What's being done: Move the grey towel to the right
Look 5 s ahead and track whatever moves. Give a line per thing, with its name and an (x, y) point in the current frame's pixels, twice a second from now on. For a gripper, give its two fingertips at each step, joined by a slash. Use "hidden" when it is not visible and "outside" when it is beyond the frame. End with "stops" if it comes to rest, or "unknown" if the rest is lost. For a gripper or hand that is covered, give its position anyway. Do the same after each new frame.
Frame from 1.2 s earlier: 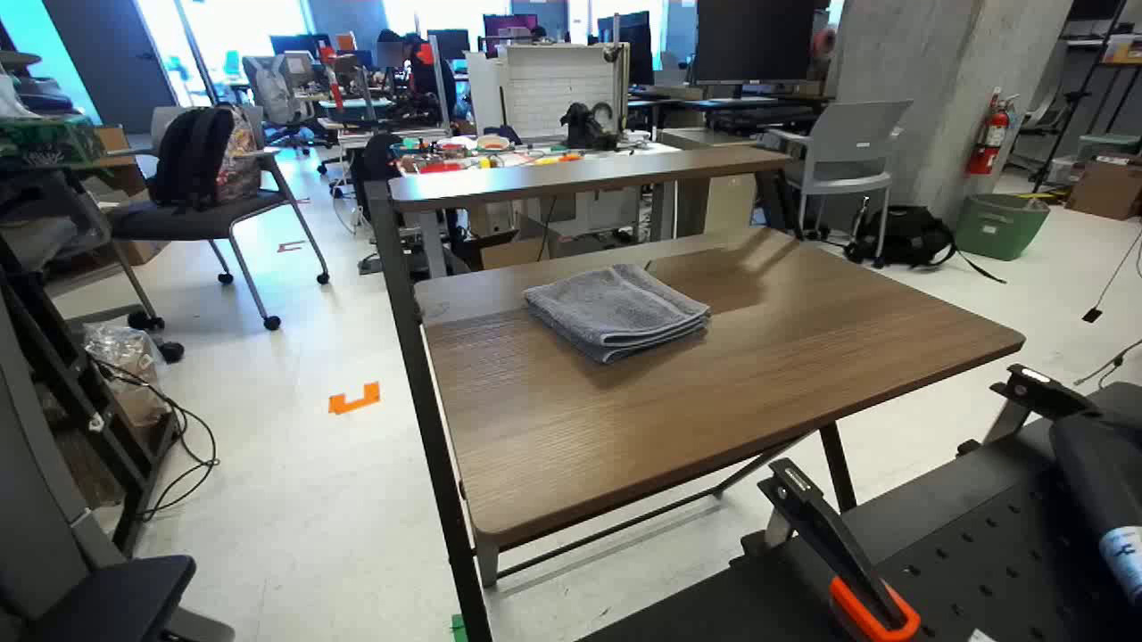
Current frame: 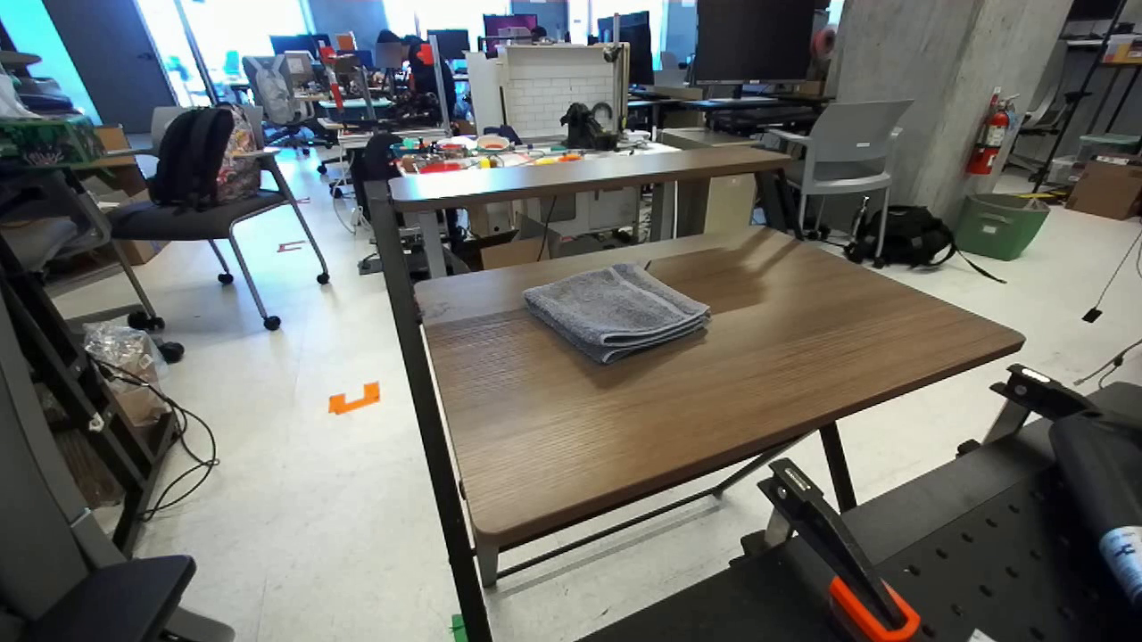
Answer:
gripper: outside outside outside (907, 114)/(821, 125) (804, 204)/(729, 231) (710, 233)/(644, 258) (685, 257)/(624, 280) (673, 284)/(616, 308) (674, 293)/(620, 318) (678, 296)/(626, 321) (690, 289)/(639, 314)

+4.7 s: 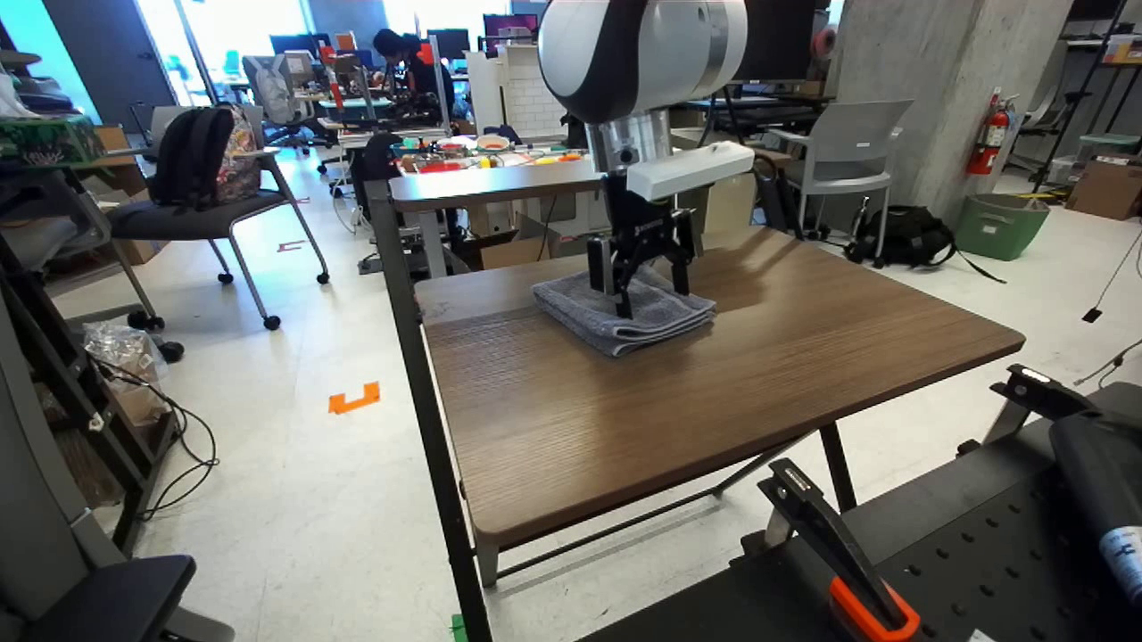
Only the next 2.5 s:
grey folded towel: (625, 307) (645, 299) (680, 289) (691, 286) (703, 284) (710, 282)
gripper: (681, 293)/(629, 318) (702, 285)/(652, 310) (738, 278)/(687, 300) (772, 274)/(718, 290) (782, 267)/(726, 279) (758, 231)/(701, 243)

